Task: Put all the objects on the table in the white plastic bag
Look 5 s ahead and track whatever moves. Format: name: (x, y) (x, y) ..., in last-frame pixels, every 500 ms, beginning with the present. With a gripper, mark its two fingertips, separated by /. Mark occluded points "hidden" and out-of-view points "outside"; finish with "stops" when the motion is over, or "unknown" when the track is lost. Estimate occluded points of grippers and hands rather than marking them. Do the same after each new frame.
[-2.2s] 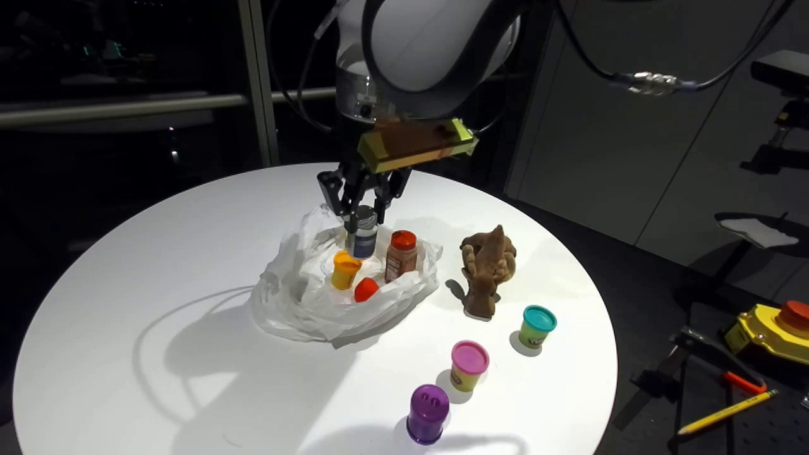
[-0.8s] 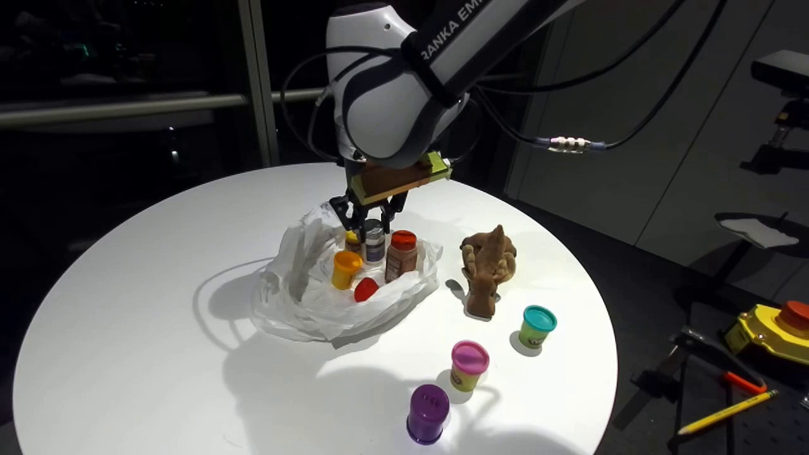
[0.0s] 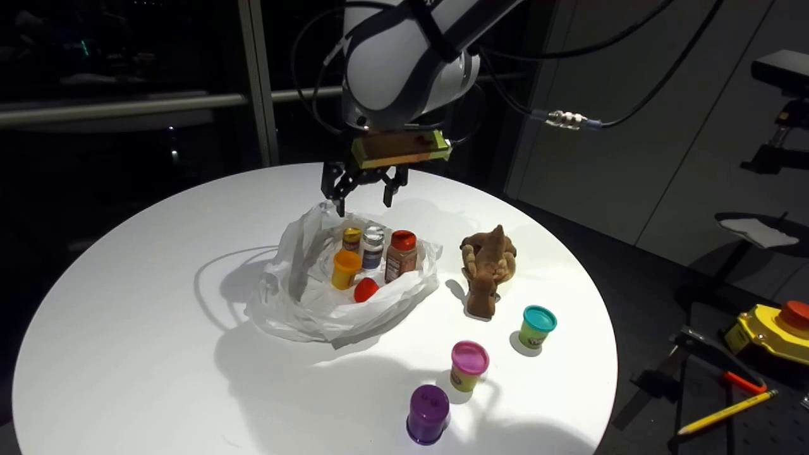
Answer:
purple plastic cup: (427, 415) (427, 415) (427, 415) (427, 415) (427, 415) (427, 415) (428, 413) (425, 402) (366, 293) (340, 277) (320, 276)
gripper: (386, 206)/(344, 215) (385, 191)/(332, 201) (396, 273)/(346, 311) (420, 331)/(392, 385) (421, 362)/(404, 424) (425, 369)/(413, 435) (428, 380)/(419, 432) (425, 381)/(419, 415) (373, 277)/(355, 300) (337, 261)/(315, 280) (305, 290)/(282, 310)

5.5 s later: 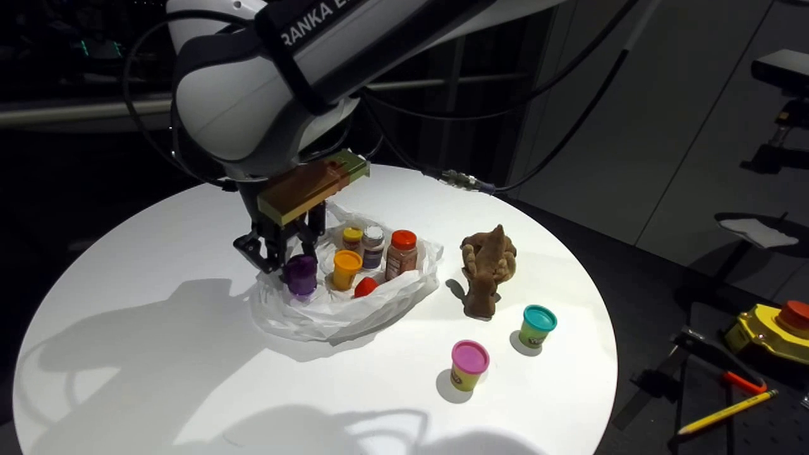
purple plastic cup: (301, 276) (325, 284) stops
gripper: (312, 262)/(290, 280) (335, 274)/(316, 289) (323, 241)/(285, 265) (319, 210)/(266, 231) (364, 250)/(310, 270) (452, 291)/(403, 312) (512, 320)/(469, 340) (483, 328)/(440, 348) (499, 346)/(457, 372) (499, 347)/(457, 374) (505, 345)/(463, 371)

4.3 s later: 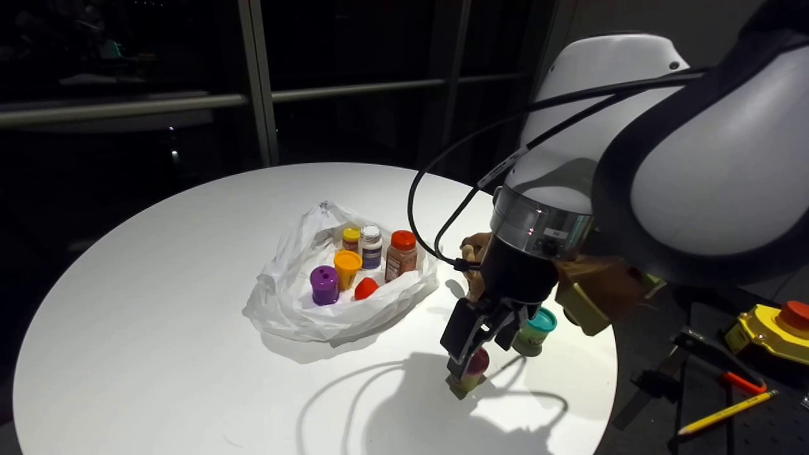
play dough tub with pink lid: (468, 365) (468, 365) (468, 365) (467, 365) (465, 362) (443, 317) (388, 259) (342, 250) (331, 225) (330, 224) (328, 246)
gripper: (499, 347)/(457, 374) (502, 347)/(460, 373) (501, 348)/(460, 376) (499, 347)/(459, 378) (478, 361)/(455, 380) (460, 317)/(436, 333) (402, 237)/(373, 248) (353, 252)/(325, 262) (344, 218)/(318, 225) (345, 223)/(320, 229) (342, 244)/(318, 250)

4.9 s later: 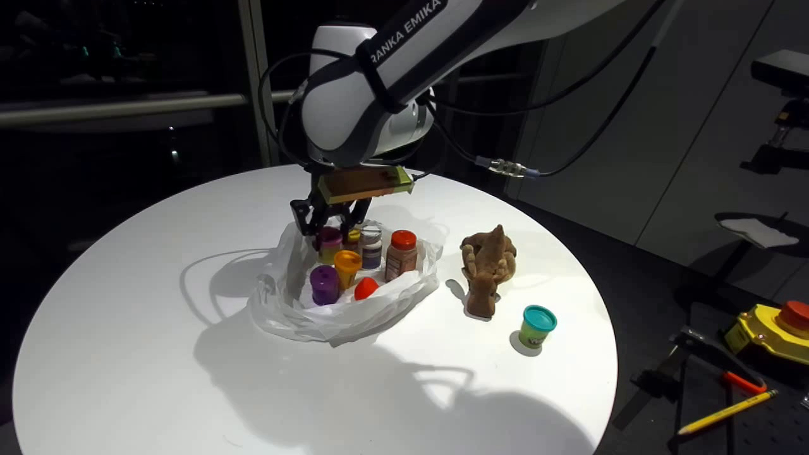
play dough tub with teal lid: (537, 326) (537, 326) (537, 326) (537, 326) (537, 326) (537, 326) (537, 326) (537, 326) (537, 326) (538, 323) (511, 283)
gripper: (343, 242)/(319, 248) (342, 234)/(301, 245) (344, 219)/(297, 235) (422, 227)/(382, 249) (511, 264)/(482, 287) (591, 285)/(569, 310) (562, 289)/(538, 313) (561, 306)/(537, 337) (560, 305)/(534, 336) (556, 313)/(538, 334) (540, 292)/(523, 308)

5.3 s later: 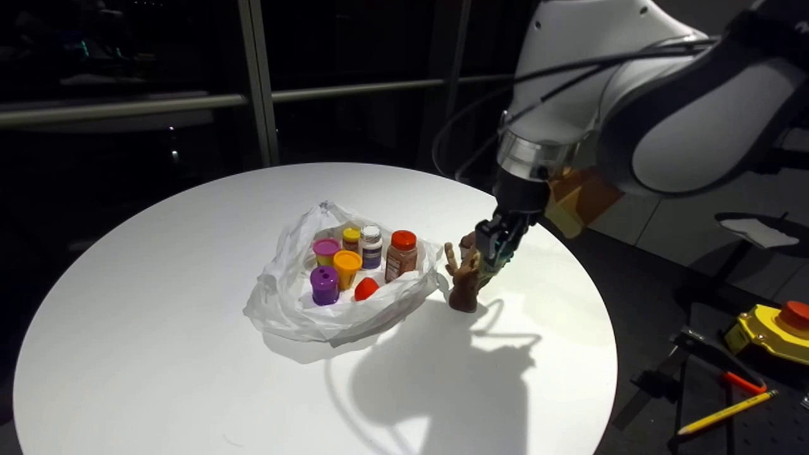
play dough tub with teal lid: (493, 257) (406, 213) (348, 224) (312, 237) (313, 252) (317, 263) (312, 265) stops
gripper: (510, 249)/(491, 264) (427, 200)/(402, 214) (361, 215)/(335, 228) (328, 230)/(302, 242) (330, 246)/(306, 260) (332, 253)/(308, 268) (335, 231)/(295, 256) (374, 228)/(334, 253) (439, 238)/(394, 251) (534, 248)/(487, 248) (545, 241)/(499, 225)

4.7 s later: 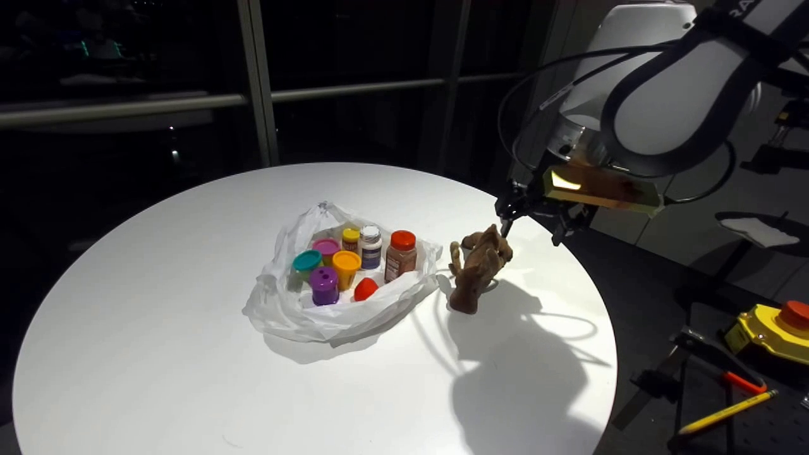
brown plush moose: (479, 268) (479, 268) (479, 268) (480, 264) (468, 236) (444, 188) (399, 184) (349, 221) (298, 258) (299, 241) (317, 255)
gripper: (552, 243)/(505, 236) (530, 243)/(485, 224) (505, 259)/(464, 241) (493, 260)/(466, 250) (487, 224)/(482, 222) (473, 156)/(468, 154) (385, 151)/(379, 148) (326, 190)/(319, 188) (304, 212)/(297, 210) (306, 196)/(300, 194) (331, 210)/(325, 209)

